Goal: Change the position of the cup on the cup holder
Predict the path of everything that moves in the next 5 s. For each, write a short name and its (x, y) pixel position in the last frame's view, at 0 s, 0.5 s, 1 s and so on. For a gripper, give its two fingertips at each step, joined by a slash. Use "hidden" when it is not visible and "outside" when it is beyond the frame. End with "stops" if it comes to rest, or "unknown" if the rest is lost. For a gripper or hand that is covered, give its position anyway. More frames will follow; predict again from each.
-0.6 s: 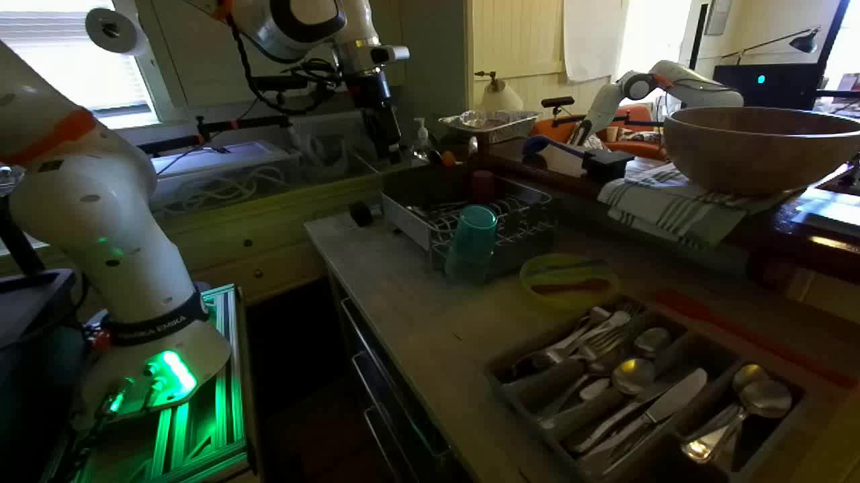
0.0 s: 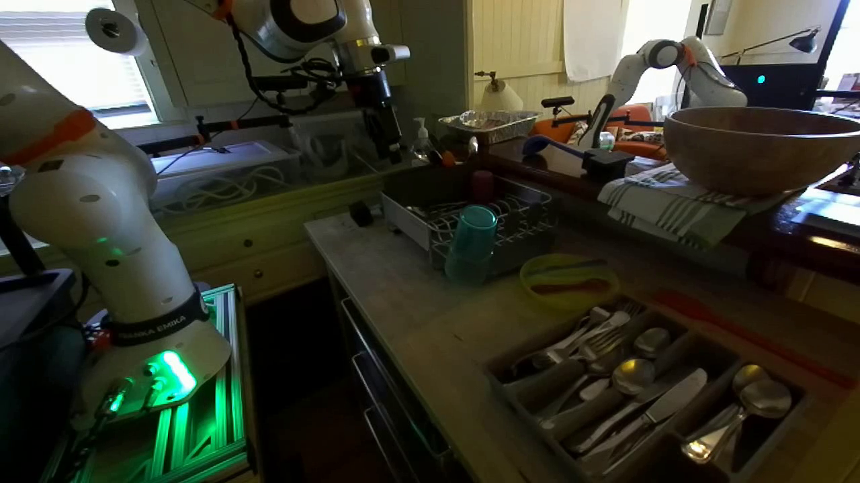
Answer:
translucent teal cup: (470, 246) (470, 246) (470, 246) (470, 246) (470, 246) (470, 246) (471, 246) (472, 245) (480, 224) (497, 189) (513, 166)
gripper: (398, 163)/(386, 159) (415, 175)/(408, 166) (450, 201)/(443, 185) (473, 218)/(464, 199) (483, 227)/(472, 202) (482, 237)/(471, 211) (483, 236)/(474, 216) (484, 235)/(474, 215) (496, 213)/(484, 194) (514, 166)/(499, 153) (529, 135)/(512, 125)

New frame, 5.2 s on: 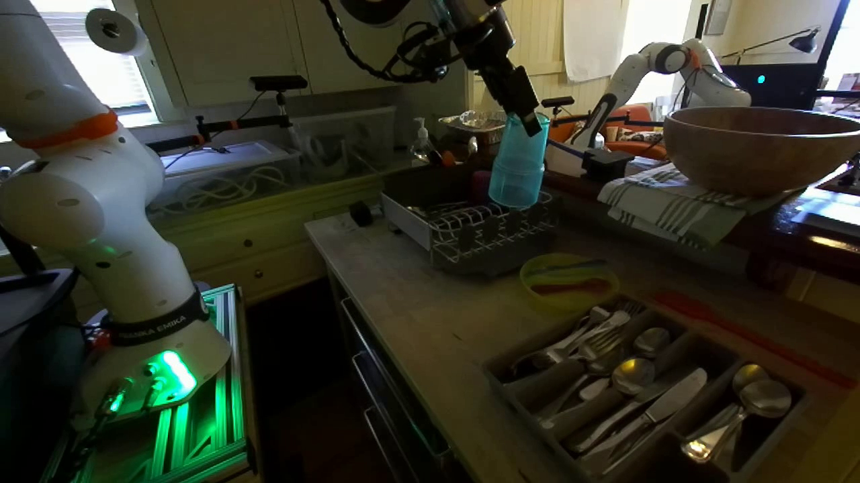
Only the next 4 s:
translucent teal cup: (519, 161) (529, 174) (527, 183) (528, 190) (527, 198) (525, 208) (522, 216) (520, 227) (520, 229)
gripper: (535, 133)/(519, 123) (545, 147)/(529, 137) (542, 161)/(526, 150) (544, 170)/(530, 158) (541, 176)/(527, 165) (536, 186)/(523, 174) (529, 196)/(516, 184) (530, 196)/(515, 181) (534, 185)/(518, 171)

